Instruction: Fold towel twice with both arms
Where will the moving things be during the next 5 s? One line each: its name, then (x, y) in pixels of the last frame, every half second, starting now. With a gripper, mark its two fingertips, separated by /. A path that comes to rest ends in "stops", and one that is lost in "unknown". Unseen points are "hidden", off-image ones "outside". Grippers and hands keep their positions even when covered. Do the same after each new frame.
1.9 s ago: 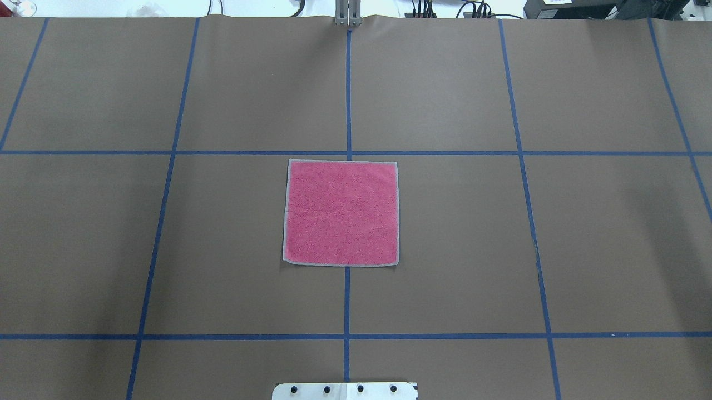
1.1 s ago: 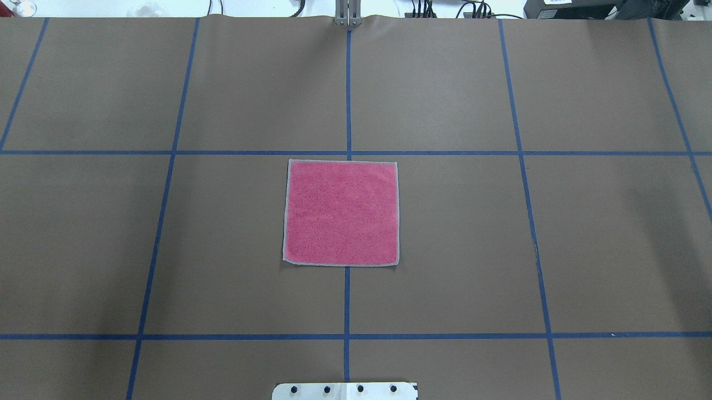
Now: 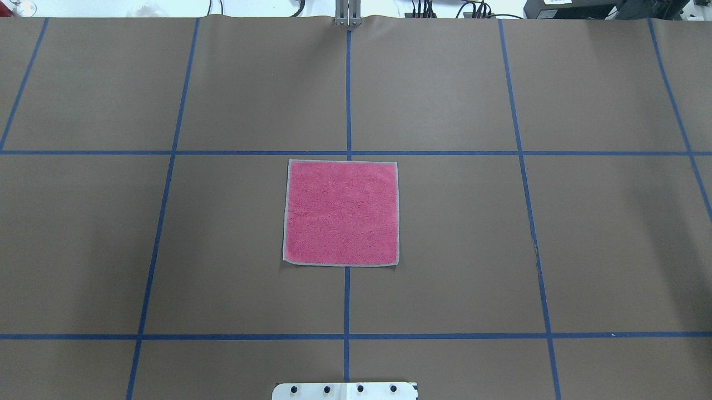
robot's left gripper: outside outside (37, 121)/(71, 129) (124, 156)/(157, 150) (180, 184)/(214, 173) (234, 215)/(267, 197) (269, 247)/(299, 229) (285, 252)/(303, 241) (284, 254)/(302, 244) (281, 255)/(298, 245) (280, 257)/(294, 250)
robot's right gripper: outside outside outside (633, 159)/(669, 170) (573, 171)/(604, 193) (511, 187)/(536, 216) (477, 205)/(498, 234) (462, 210)/(484, 239) stops

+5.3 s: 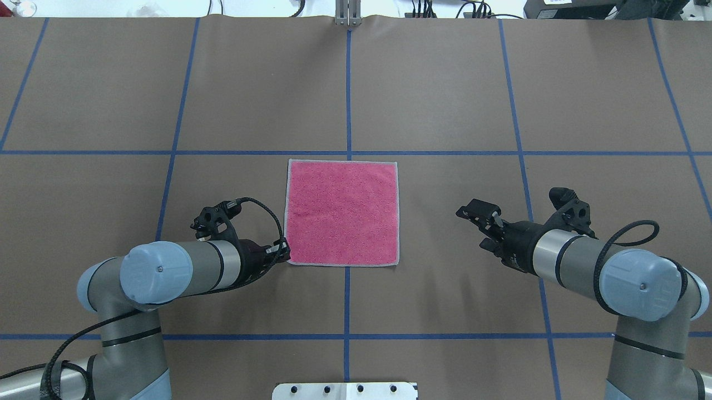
robot's right gripper: (460, 212)/(482, 241) (457, 213)/(479, 242) (417, 221)/(441, 249) (392, 231)/(411, 257) (389, 249)/(407, 271) (391, 253)/(406, 271) (391, 254)/(408, 273) (389, 255)/(403, 270) (391, 256)/(402, 269) (396, 257)/(396, 257) (397, 251)/(397, 251)

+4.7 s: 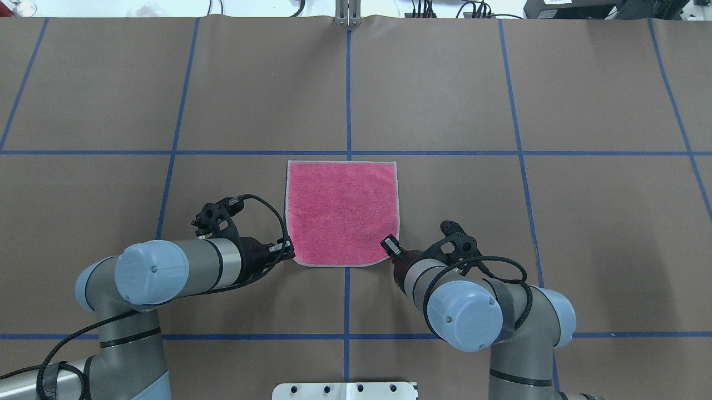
pink and grey towel: (342, 213) (349, 221) (351, 218) (352, 215) (353, 212) (353, 209) (352, 207) stops
robot's left gripper: (293, 252)/(293, 252) (297, 251)/(297, 251) (300, 249)/(301, 249) (300, 240)/(300, 240) (303, 218)/(303, 218) (299, 207)/(299, 207) (302, 198)/(302, 198) (300, 192)/(300, 192) (297, 193)/(297, 193) (295, 190)/(298, 189) (277, 188)/(306, 174)
robot's right gripper: (394, 253)/(394, 253) (406, 253)/(406, 253) (414, 258)/(414, 258) (412, 237)/(412, 237) (413, 221)/(413, 221) (414, 207)/(414, 207) (410, 196)/(410, 196) (410, 191)/(410, 191) (411, 191)/(411, 191) (407, 182)/(407, 182) (405, 154)/(423, 174)

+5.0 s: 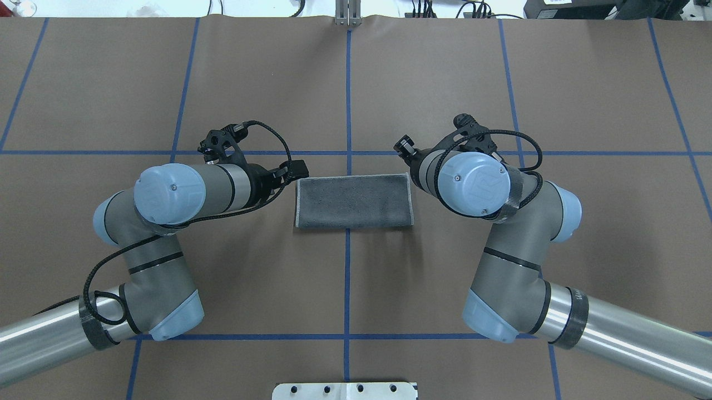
pink and grey towel: (354, 202) (354, 202) (354, 202) (354, 202) (354, 202) (354, 202) (354, 202) (354, 202) (354, 202) (355, 202) (329, 202)
robot's left gripper: (277, 188)/(306, 174) (276, 197)/(309, 181) (280, 211)/(312, 193) (292, 226)/(316, 207) (293, 230)/(314, 213) (294, 228)/(313, 213) (295, 226)/(310, 214) (296, 225)/(310, 214) (299, 223)/(307, 217) (302, 221)/(303, 219) (286, 212)/(286, 212)
robot's right gripper: (405, 154)/(423, 174) (413, 140)/(447, 166) (450, 127)/(491, 143) (460, 123)/(502, 137) stops

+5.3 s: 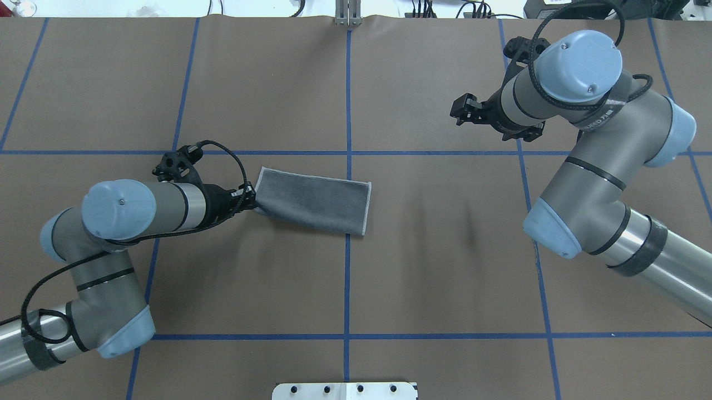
pink and grey towel: (313, 201) (278, 196) (256, 193) (262, 194) (273, 196) (278, 198) stops
robot's left gripper: (254, 203)/(254, 203) (192, 181)/(192, 181) (202, 177)/(202, 177) (252, 194)/(252, 194) (289, 205)/(289, 205) (300, 207)/(300, 207) (293, 209)/(312, 203) (259, 196)/(300, 191) (166, 153)/(209, 161) (14, 112)/(57, 130) outside
robot's right gripper: (461, 122)/(503, 136) (462, 122)/(504, 136) (462, 122)/(504, 136) (462, 122)/(503, 136) (462, 122)/(504, 136) (462, 122)/(504, 135) (462, 123)/(504, 136) (485, 109)/(529, 120) (590, 95)/(638, 96) outside outside

